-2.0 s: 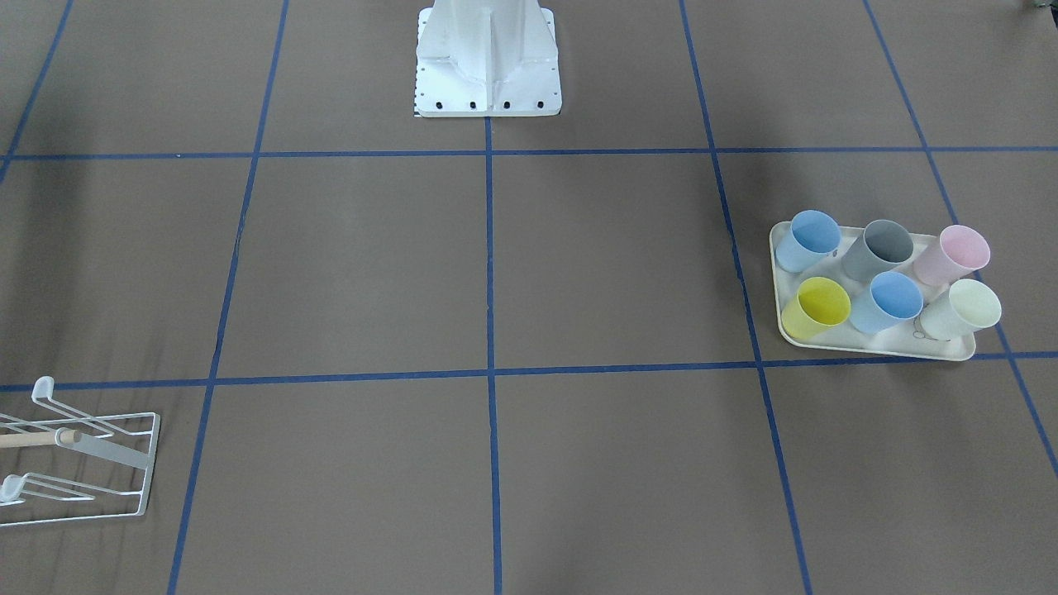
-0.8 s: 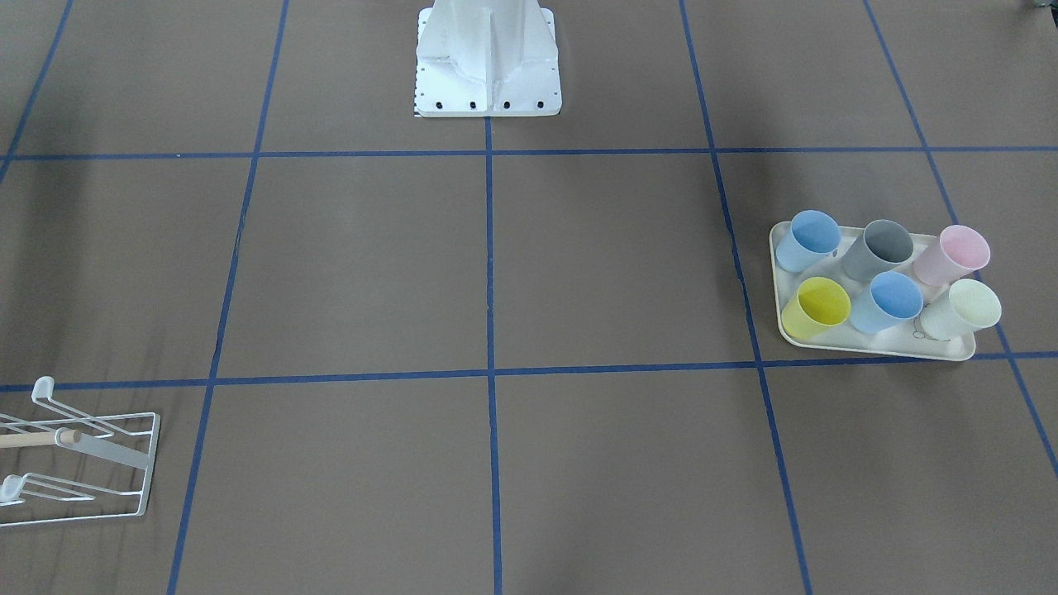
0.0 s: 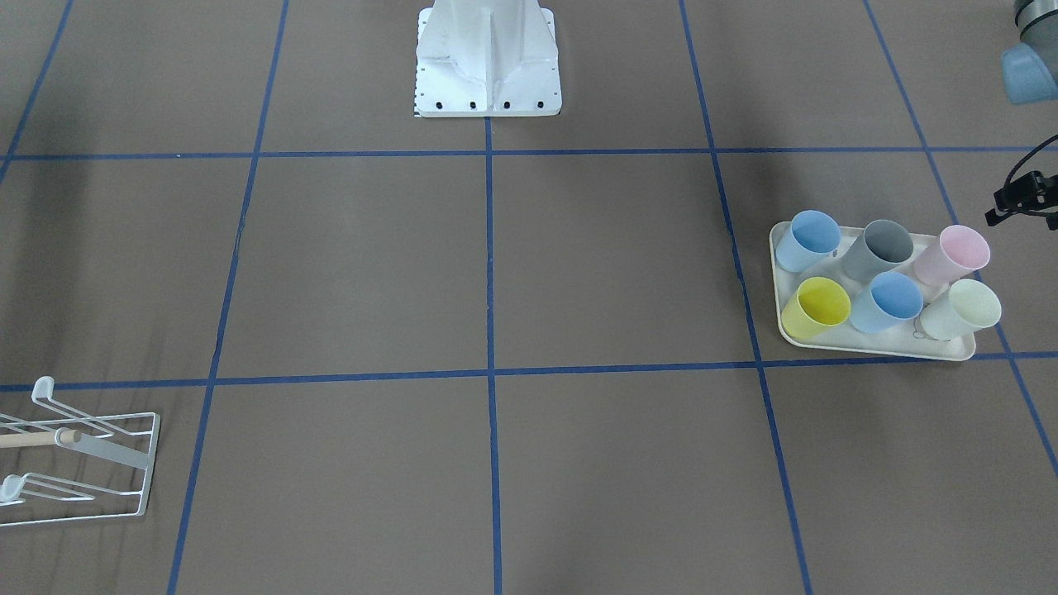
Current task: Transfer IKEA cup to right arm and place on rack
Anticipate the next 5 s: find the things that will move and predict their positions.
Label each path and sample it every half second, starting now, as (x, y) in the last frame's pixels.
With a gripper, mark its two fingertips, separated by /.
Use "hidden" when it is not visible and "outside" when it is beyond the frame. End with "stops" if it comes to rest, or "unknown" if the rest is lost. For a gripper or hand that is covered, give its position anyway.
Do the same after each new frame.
pink cup: (952, 256) (952, 256) (952, 256) (952, 256) (963, 253) (997, 235) (943, 218) (849, 203) (725, 171) (567, 120) hidden
robot's left gripper: (1047, 225)/(990, 221) (1026, 242)/(971, 237) (1017, 248)/(963, 243) (998, 254)/(969, 251) (985, 251)/(984, 251) (1036, 233)/(1035, 233) (1026, 184)/(1024, 184) (902, 183)/(901, 183) (714, 173)/(713, 173) (576, 119)/(575, 118) (543, 61)/(542, 61)
robot's right gripper: outside outside outside outside outside outside outside (56, 239)/outside (162, 225)/(114, 253) (257, 167)/(220, 208) (338, 66)/(323, 133)

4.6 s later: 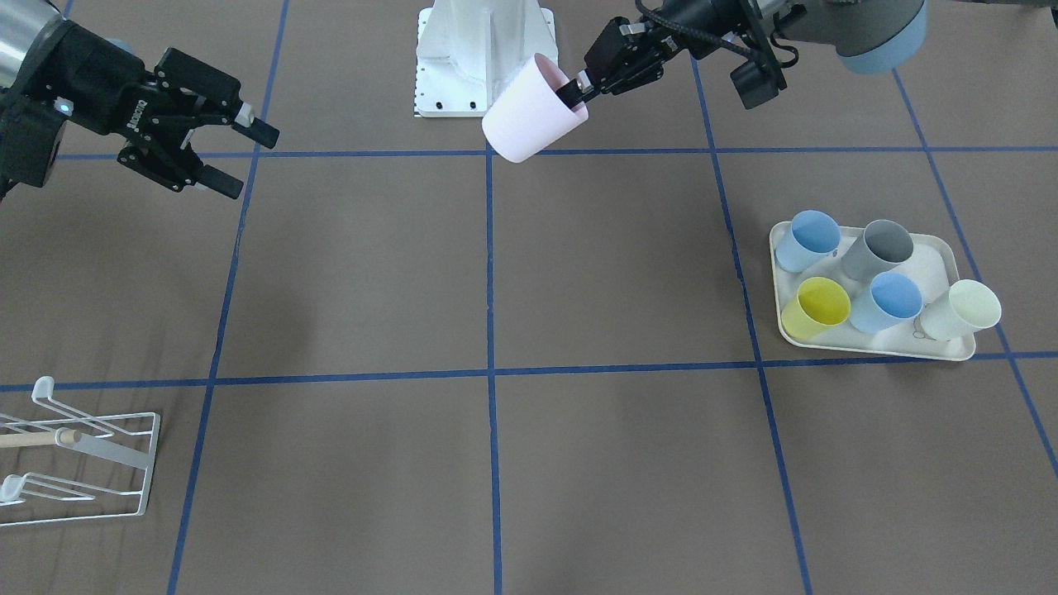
pink cup: (534, 109) hidden hidden hidden hidden hidden hidden hidden hidden (349, 93) (258, 151)
robot's left gripper: (565, 107)/(565, 107) (537, 47)/(536, 47) outside outside outside outside outside outside outside (557, 86)/(550, 57) (668, 194)/(638, 176)
robot's right gripper: (273, 148)/(239, 194) (350, 47)/(339, 118) outside/(390, 49) outside/(410, 22) outside/(419, 14) outside/(426, 7) outside outside outside (344, 24)/(351, 82) (250, 166)/(231, 208)

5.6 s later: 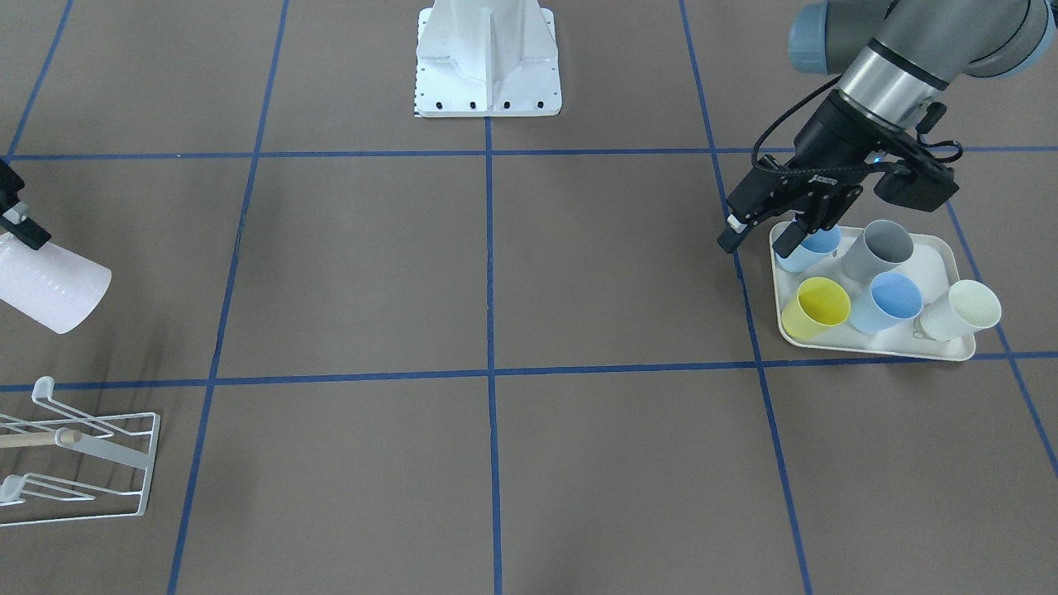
pink cup: (50, 284) (7, 306) (9, 329) (18, 351) (24, 371) (28, 386) (47, 391) (66, 396) stops
robot's left gripper: (777, 254)/(726, 248) (798, 261)/(746, 258) (801, 261)/(750, 259) (800, 260)/(749, 258) (801, 262)/(750, 261) (802, 264)/(750, 263) (805, 265)/(752, 263) (862, 277)/(803, 272) (967, 269)/(899, 262) (1050, 296)/(981, 289) outside/(1032, 317)
robot's right gripper: (38, 246)/outside outside outside (8, 331)/outside (15, 350)/outside (17, 366)/outside (38, 366)/outside (50, 361)/outside (46, 353)/outside (49, 325)/outside (55, 318)/outside

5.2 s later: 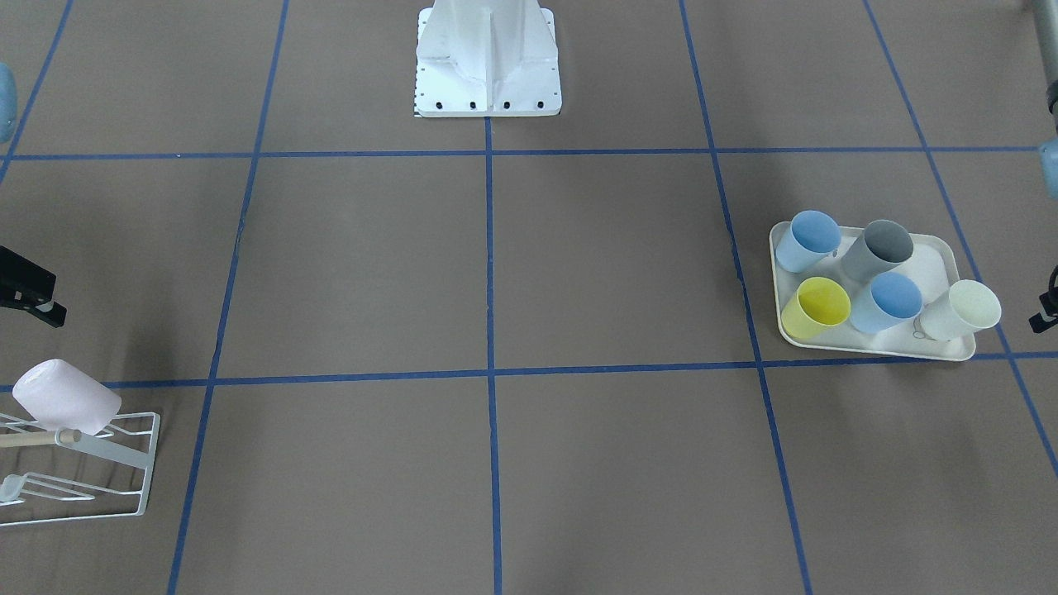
cream white cup: (962, 309) (962, 309) (962, 309) (962, 309) (957, 304) (963, 294) (979, 280) (940, 256) (774, 204) (607, 153) (555, 102)
robot's left gripper: outside/(1035, 327) outside/(1026, 327) (1047, 317)/(990, 309) (1027, 308)/(978, 301) (992, 306)/(976, 304) (977, 300)/(975, 300) (1025, 291)/(1023, 291) (995, 258)/(994, 258) (831, 220)/(830, 220) (620, 162)/(619, 161) (570, 96)/(569, 95)
robot's right gripper: (56, 317)/outside (64, 317)/outside (68, 317)/outside (71, 316)/outside (74, 313)/outside (81, 308)/(2, 327) (85, 302)/(6, 320) (117, 270)/(40, 288) (218, 232)/(160, 254) (285, 158)/(246, 198) (323, 82)/(311, 145)

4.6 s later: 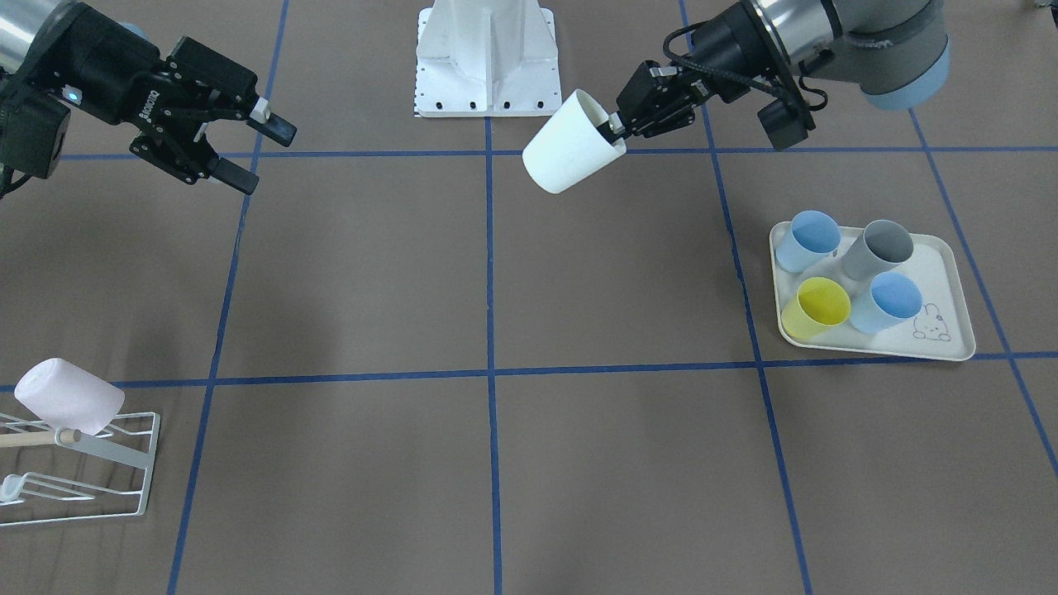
cream white cup: (572, 142) (551, 92) (529, 42) (507, 1) (483, 0) hidden hidden hidden hidden (433, 0) (400, 50)
robot's left gripper: (596, 145)/(595, 144) (565, 85)/(564, 84) (539, 24)/(538, 23) outside outside outside outside outside outside outside (633, 86)/(635, 50)
robot's right gripper: (291, 142)/(257, 187) (331, 64)/(325, 132) (349, 5)/(365, 87) outside/(386, 51) outside/(409, 34) outside/(421, 20) outside/(431, 14) outside/(434, 9) outside outside/(432, 2) outside/(409, 39)

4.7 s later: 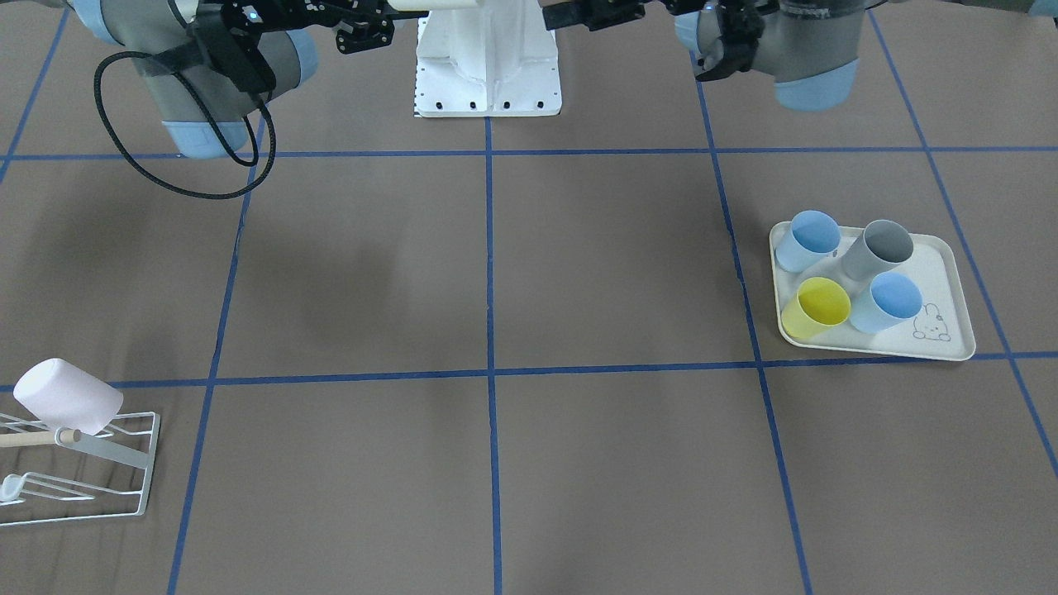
cream white cup: (433, 0) (368, 99) (282, 189) (153, 260) (24, 332) hidden hidden hidden (0, 377) (0, 383) (0, 390)
robot's left gripper: (549, 24)/outside (726, 151)/(715, 123) (875, 229)/(852, 210) (953, 266)/(921, 251) (1047, 294)/(996, 286) outside/(1022, 291) outside/(1024, 280) stops
robot's right gripper: outside/(427, 10) (353, 37)/(367, 99) (277, 177)/(265, 225) (110, 273)/(73, 307) outside outside outside outside outside outside outside

